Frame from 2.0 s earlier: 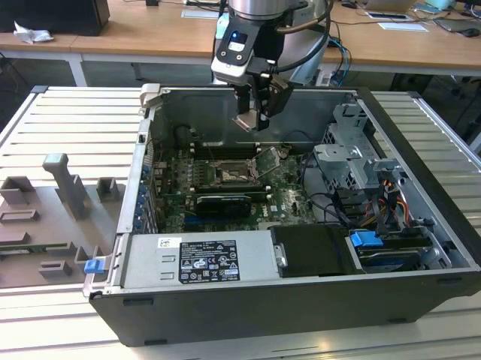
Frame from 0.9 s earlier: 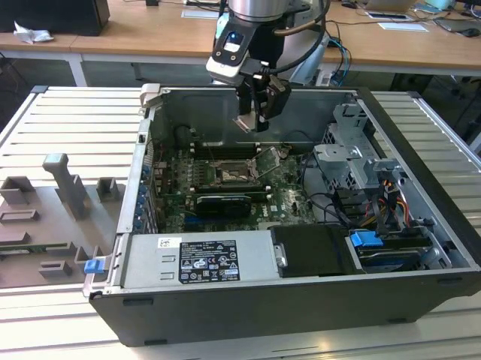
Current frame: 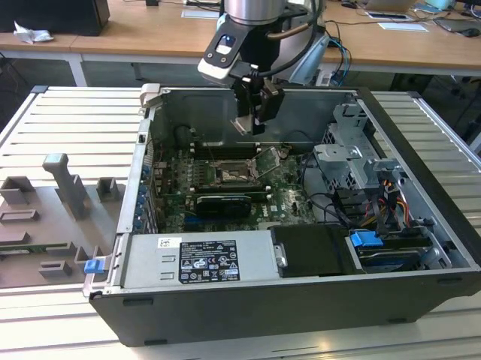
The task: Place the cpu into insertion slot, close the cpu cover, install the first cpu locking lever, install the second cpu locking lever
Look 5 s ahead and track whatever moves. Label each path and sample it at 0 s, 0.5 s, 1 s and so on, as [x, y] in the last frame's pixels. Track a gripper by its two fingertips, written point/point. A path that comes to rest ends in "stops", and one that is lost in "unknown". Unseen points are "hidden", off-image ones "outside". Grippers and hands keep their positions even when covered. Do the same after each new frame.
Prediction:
silver cpu chip: [247, 123] [246, 125] [245, 127] [244, 131] [243, 135] [242, 139] [242, 141] [242, 143] stops
gripper: [257, 136]/[244, 121] [256, 137]/[246, 122] [255, 140]/[246, 124] [253, 143]/[246, 127] [252, 146]/[246, 130] [250, 151]/[244, 135] [249, 154]/[244, 137] [249, 155]/[244, 139] stops

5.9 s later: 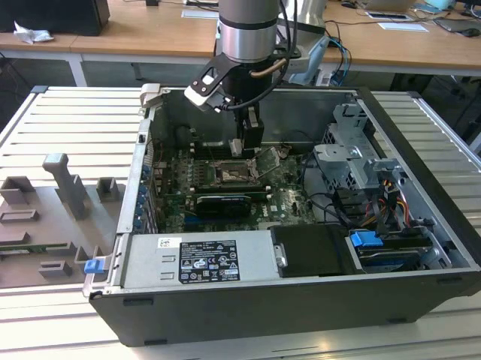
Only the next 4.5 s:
silver cpu chip: [241, 147] [240, 148] [240, 150] [239, 152] [238, 154] [238, 158] [237, 160] stops
gripper: [248, 160]/[243, 143] [247, 161]/[243, 145] [246, 163]/[243, 146] [246, 164]/[243, 148] [244, 167]/[241, 151] [243, 171]/[241, 155] [243, 174]/[240, 157] stops

